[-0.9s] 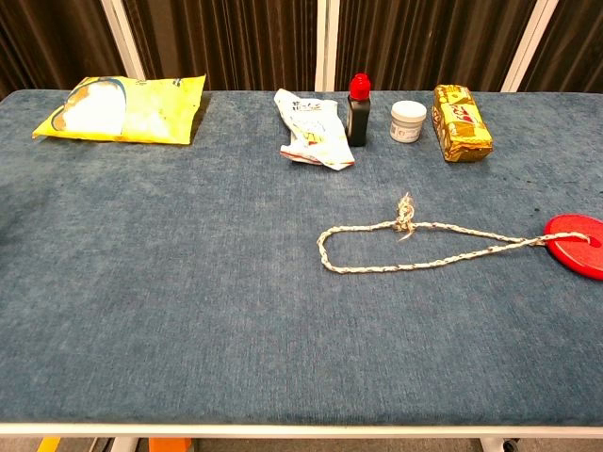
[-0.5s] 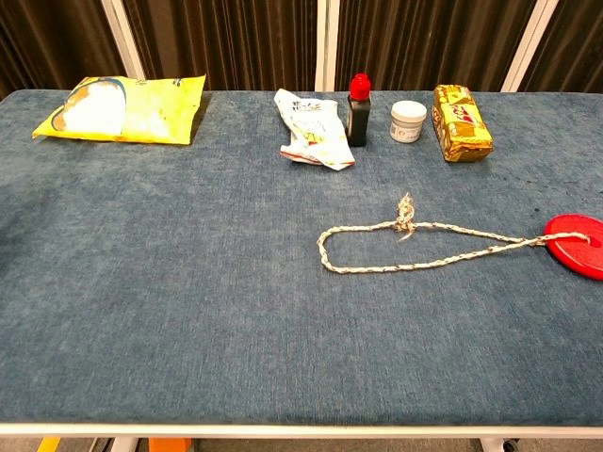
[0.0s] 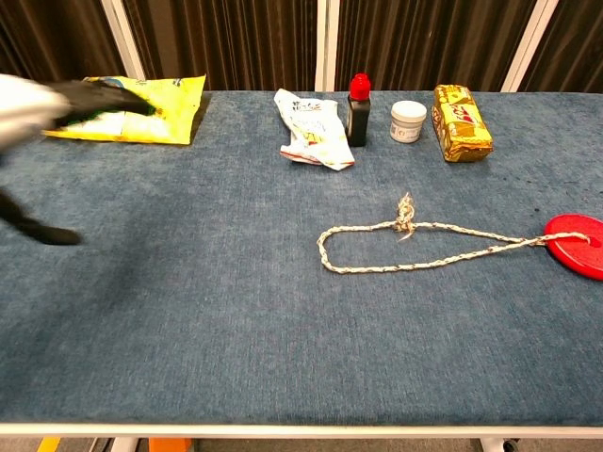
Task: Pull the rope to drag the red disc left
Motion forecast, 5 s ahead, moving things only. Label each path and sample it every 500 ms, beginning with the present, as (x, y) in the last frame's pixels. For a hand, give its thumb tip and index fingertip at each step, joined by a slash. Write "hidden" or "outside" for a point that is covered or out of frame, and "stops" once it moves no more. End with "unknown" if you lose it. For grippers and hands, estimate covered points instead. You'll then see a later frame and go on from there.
red disc: (585, 246) (585, 246) (585, 246) (575, 246) (527, 248) (506, 248) (269, 230) (103, 204) stops
knotted beige rope: (430, 240) (430, 240) (430, 240) (422, 241) (385, 248) (356, 225) (128, 158) (30, 169) (30, 170) (45, 174) (59, 178)
left robot hand: (79, 238)/(154, 110) (273, 309)/(383, 216) (285, 315)/(388, 241) (272, 306)/(368, 240) (250, 291)/(345, 226) (258, 223)/(274, 193) (24, 123)/(25, 90) outside outside outside outside

